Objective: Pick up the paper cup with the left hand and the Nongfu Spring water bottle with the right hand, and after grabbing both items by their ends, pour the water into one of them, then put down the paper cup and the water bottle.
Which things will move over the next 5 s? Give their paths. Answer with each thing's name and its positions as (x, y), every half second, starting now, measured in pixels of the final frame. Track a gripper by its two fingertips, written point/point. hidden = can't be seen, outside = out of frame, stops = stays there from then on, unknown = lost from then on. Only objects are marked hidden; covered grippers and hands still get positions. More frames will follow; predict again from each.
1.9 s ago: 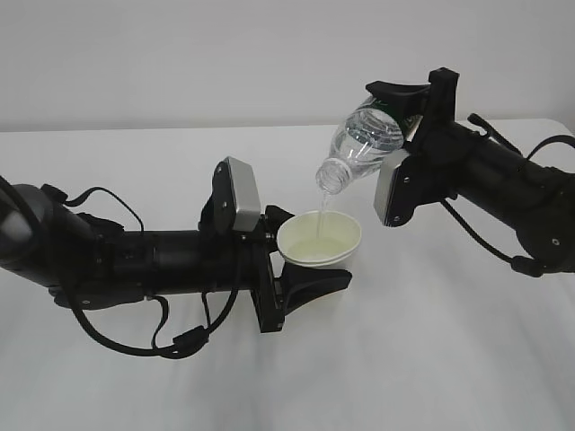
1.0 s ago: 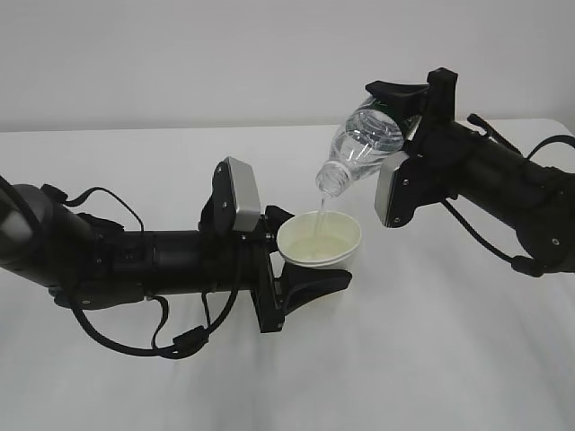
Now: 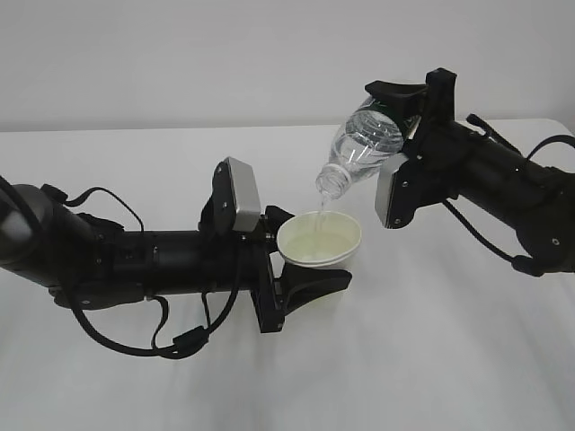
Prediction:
clear water bottle with green label: (374, 138) (374, 138) (374, 136) (377, 132) (382, 126) (391, 116) (405, 105) (431, 102) (456, 107) (475, 117) (484, 130)
robot's right gripper: (369, 125)/(373, 88) (369, 125)/(373, 88) (369, 124)/(375, 88) (369, 124)/(377, 86) (373, 120)/(386, 81) (382, 114)/(401, 76) (392, 106)/(418, 70) (414, 117)/(448, 89) (432, 129)/(471, 109) (448, 140)/(489, 129) (450, 158)/(491, 151)

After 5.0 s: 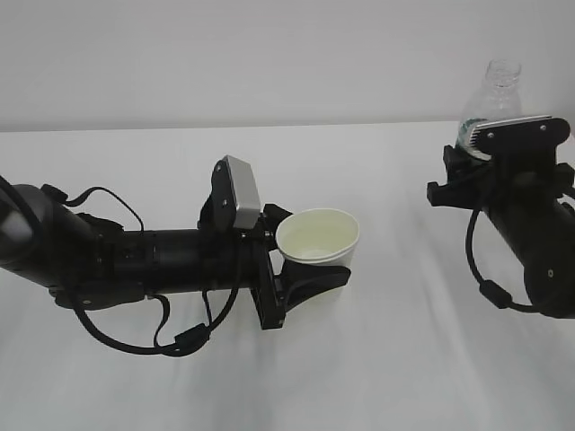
white paper cup: (317, 253) (318, 253) (318, 254) (318, 254) (318, 255) (318, 256) (318, 256) (317, 252) (309, 233) (291, 201) (275, 187)
clear water bottle with green label: (484, 130) (482, 146) (466, 171) (461, 184) (456, 195) stops
robot's left gripper: (333, 238)/(348, 273) (333, 238)/(348, 273) (333, 238)/(348, 273) (333, 239)/(348, 274) (333, 239)/(348, 274) (334, 240)/(348, 276) (334, 240)/(348, 276) (332, 235)/(348, 269) (323, 217)/(343, 247) (300, 186)/(325, 208) (282, 173)/(309, 192)
robot's right gripper: (450, 158)/(491, 151) (447, 174)/(486, 170) (431, 195)/(468, 189) (428, 204)/(465, 199) (425, 217)/(461, 212) (420, 220)/(465, 213) (424, 218)/(471, 211) (435, 226)/(484, 217) (431, 227)/(480, 218) stops

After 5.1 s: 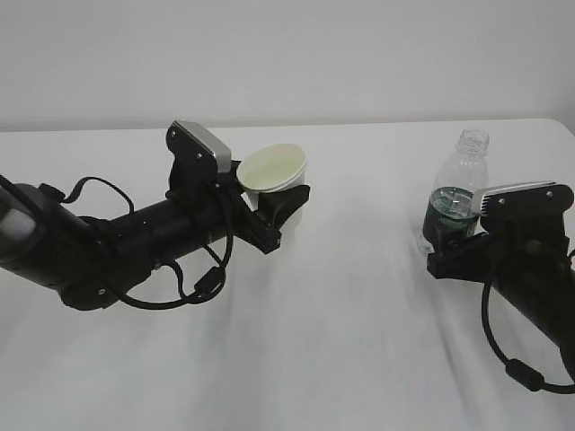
white paper cup: (273, 185) (219, 164) (181, 157) (144, 150) (106, 143) (91, 143) (84, 149) (89, 170) (91, 176) (91, 181) (91, 182)
robot's left gripper: (277, 171)/(304, 190) (226, 154)/(252, 168) (184, 144)/(212, 155) (148, 141)/(177, 149) (111, 138)/(142, 144) (89, 138)/(122, 143) (81, 146)/(115, 150) (85, 164)/(118, 168) (84, 166)/(119, 169) (76, 163)/(120, 166) (75, 178)/(119, 182)

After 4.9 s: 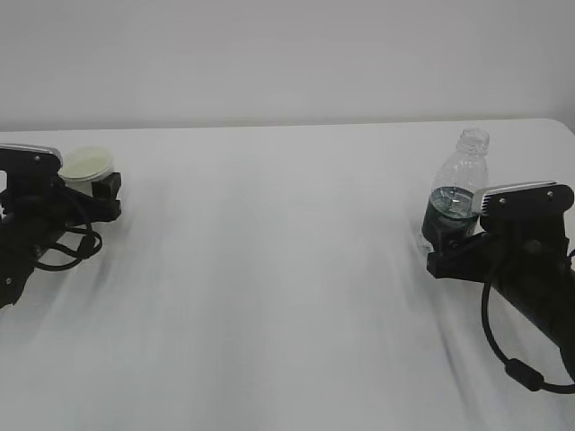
robot's left gripper: (75, 175)/(119, 179) (66, 194)/(111, 198) (54, 211)/(100, 216) (45, 198)/(92, 203) (31, 184)/(79, 189) (8, 132)/(60, 139) outside/(27, 91) outside outside outside outside
robot's right gripper: (431, 227)/(478, 219) (431, 227)/(478, 219) (431, 227)/(478, 219) (436, 211)/(485, 204) (447, 220)/(498, 212) (461, 206)/(516, 196) (480, 185)/(538, 175) (505, 169)/(568, 158) (530, 154)/outside (555, 146)/outside outside

